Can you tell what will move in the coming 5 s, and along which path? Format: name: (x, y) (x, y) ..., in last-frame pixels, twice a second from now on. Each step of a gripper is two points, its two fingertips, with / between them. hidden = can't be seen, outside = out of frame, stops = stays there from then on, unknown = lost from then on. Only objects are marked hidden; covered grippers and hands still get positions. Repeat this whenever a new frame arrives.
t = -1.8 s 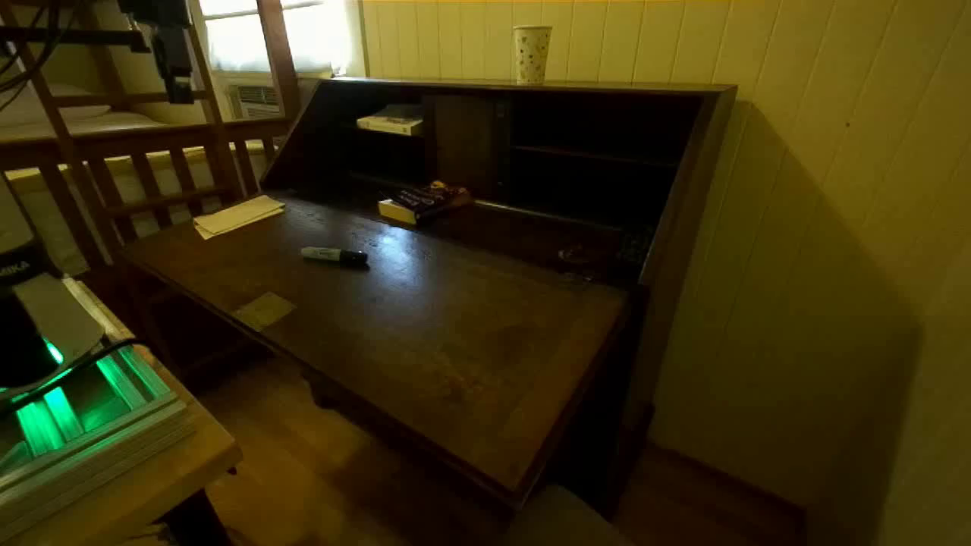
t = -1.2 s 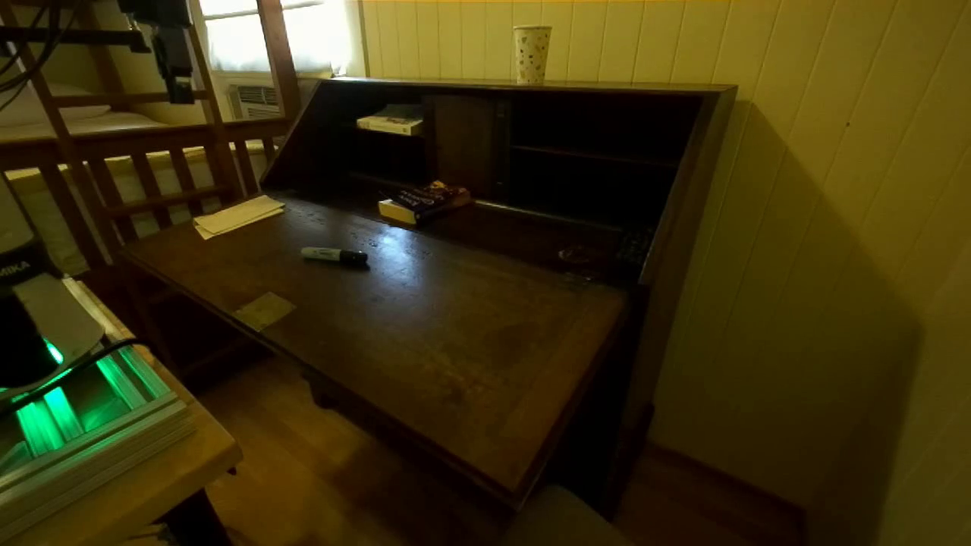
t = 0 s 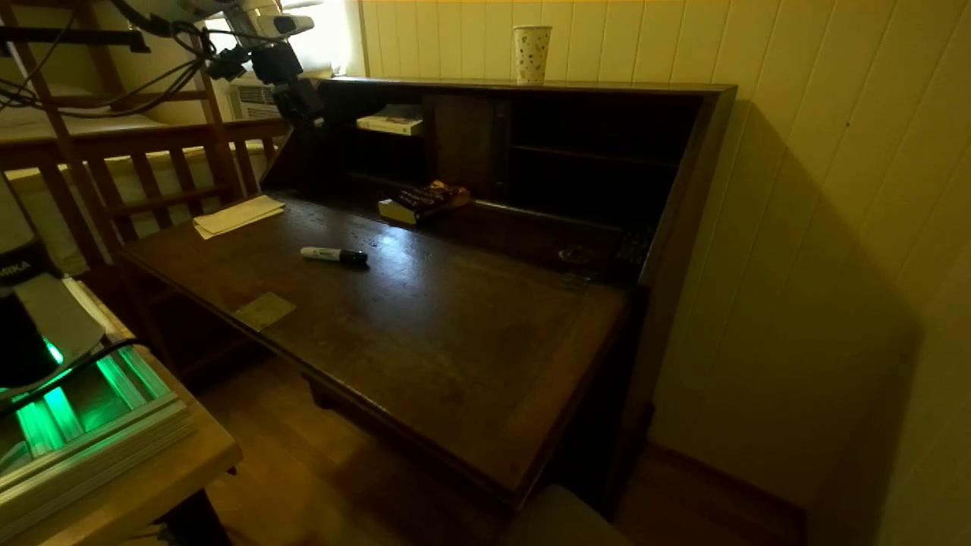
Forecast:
dark paperback book: (423, 203) (423, 203) (423, 203) (423, 203) (423, 203) (424, 202) (426, 202) (429, 202) (419, 200) (405, 197) (394, 195)
gripper: (325, 140)/(308, 141) (330, 144)/(313, 148) (364, 162)/(344, 174) (390, 175)/(368, 187) (405, 191)/(385, 202) (408, 201)/(397, 206) (405, 199)/(400, 202) (407, 200)/(402, 200) (398, 197)/(393, 196) (384, 190)/(378, 188) (373, 182)/(366, 181)

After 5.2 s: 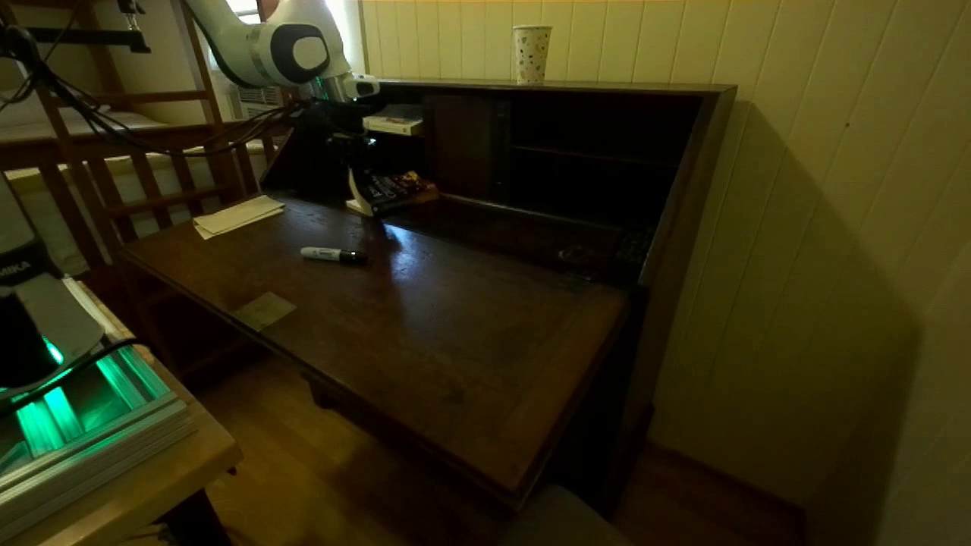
dark paperback book: (390, 194) (393, 198) (396, 202) (400, 204) (401, 205) (401, 205) (401, 205) (402, 205) (406, 205) (410, 204) (418, 200)
gripper: (369, 184)/(361, 183) (365, 194)/(356, 194) (374, 190)/(367, 192) (379, 181)/(371, 187) (375, 163)/(359, 184) (375, 157)/(361, 189) (377, 159)/(363, 192) (376, 174)/(360, 205) (383, 181)/(367, 211) (384, 204)/(376, 217) (395, 204)/(390, 210)

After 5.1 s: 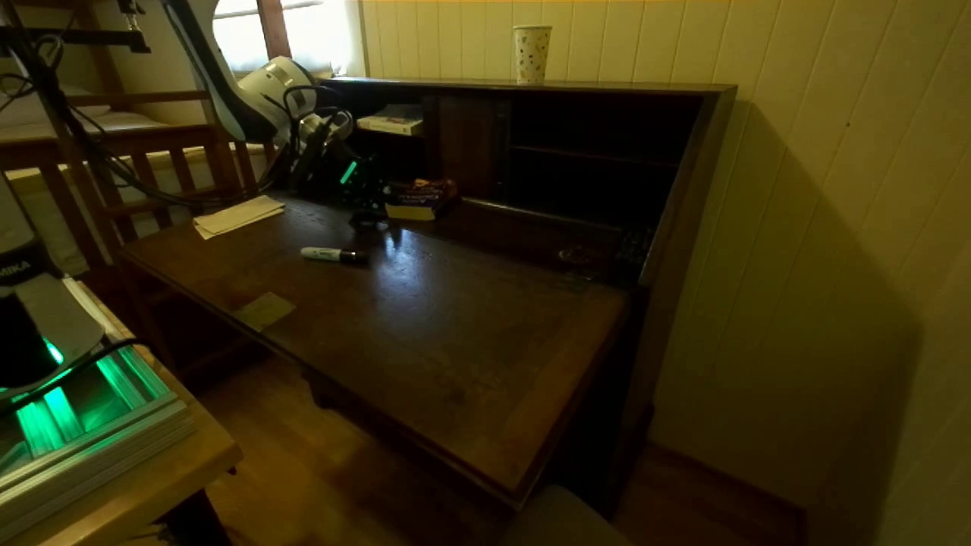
gripper: (397, 203)/(392, 210) (395, 202)/(389, 207) (382, 195)/(375, 200) (378, 194)/(361, 204) (383, 186)/(354, 204) (391, 180)/(365, 202) (396, 177)/(373, 202) (403, 188)/(388, 205) (402, 194)/(396, 202) (403, 194)/(395, 200) (387, 191)/(379, 196)

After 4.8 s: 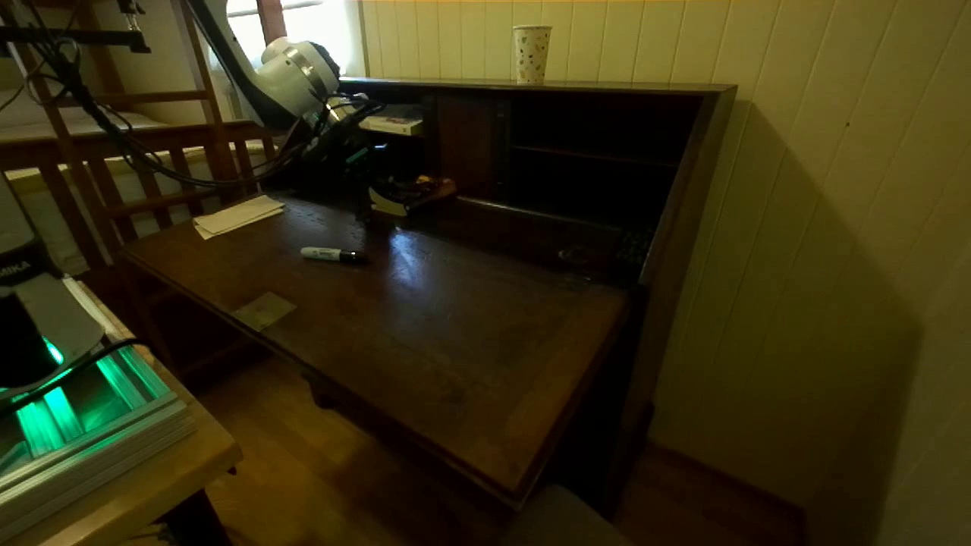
dark paperback book: (411, 194) (391, 193) (379, 191) stops
gripper: (397, 192)/(389, 198) (376, 190)/(367, 194) (364, 181)/(356, 187) (361, 166)/(355, 174) (364, 156)/(354, 178) (365, 155)/(352, 185) (362, 156)/(348, 187) (362, 157)/(349, 189) (365, 159)/(352, 191) (370, 153)/(357, 185) (380, 153)/(367, 186)

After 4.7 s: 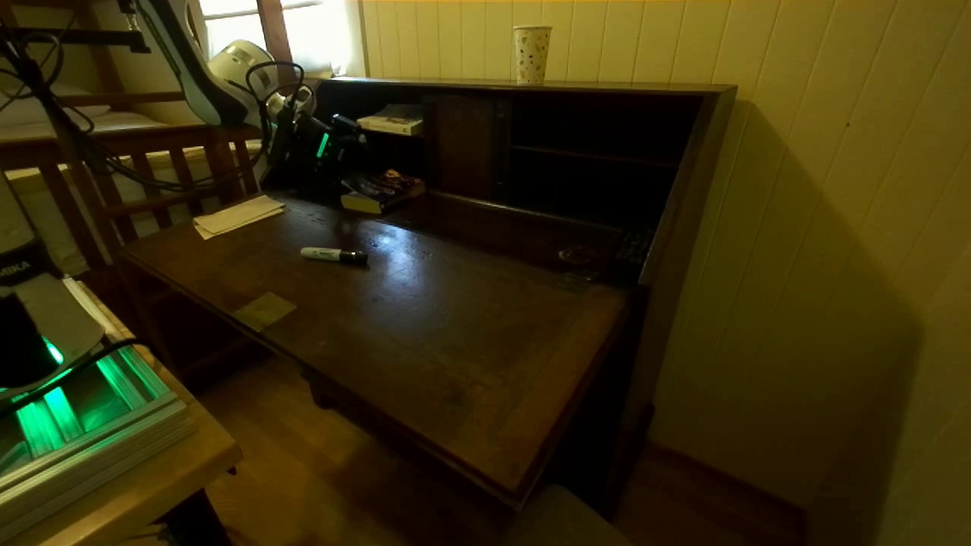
dark paperback book: (382, 193) (383, 192) (383, 191) (383, 191) (375, 188) (361, 182) (354, 173) (354, 164) (345, 153) (342, 142) (345, 130)
gripper: (374, 151)/(361, 183) (387, 158)/(373, 190) (392, 174)/(381, 195) (387, 191)/(384, 196) (381, 191)/(380, 192) (358, 181)/(358, 182) (352, 167)/(352, 168) (350, 153)/(350, 154) (342, 136)/(342, 137) (333, 116)/(333, 117) (331, 95)/(331, 96)

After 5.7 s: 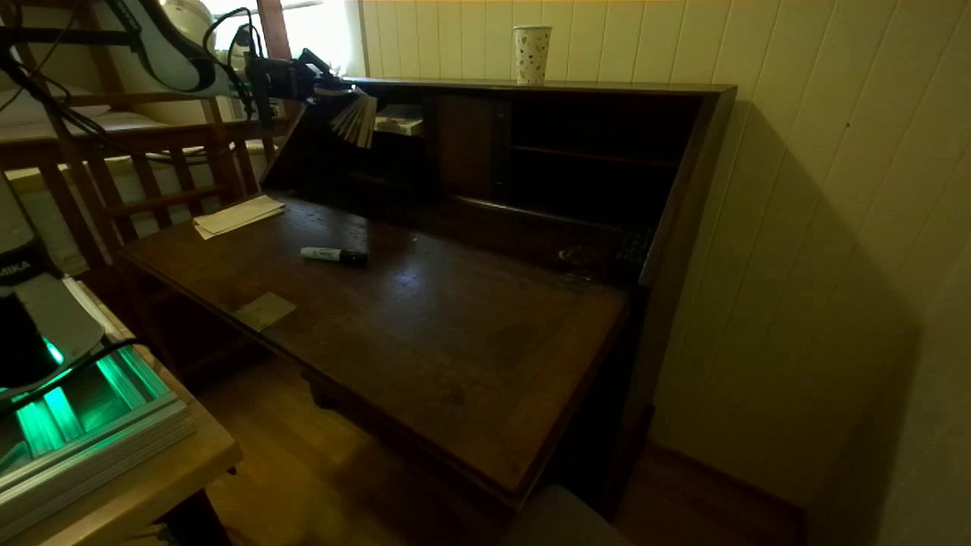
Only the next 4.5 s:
dark paperback book: (350, 114) (367, 113) (375, 115) (382, 119) (383, 119) (381, 117) (386, 117) (392, 118) stops
gripper: (351, 84)/(351, 85) (366, 85)/(366, 86) (375, 86)/(375, 87) (385, 100)/(385, 101) (386, 88)/(386, 89) (379, 91)/(379, 92) (396, 99)/(397, 100) (403, 99)/(403, 100) stops

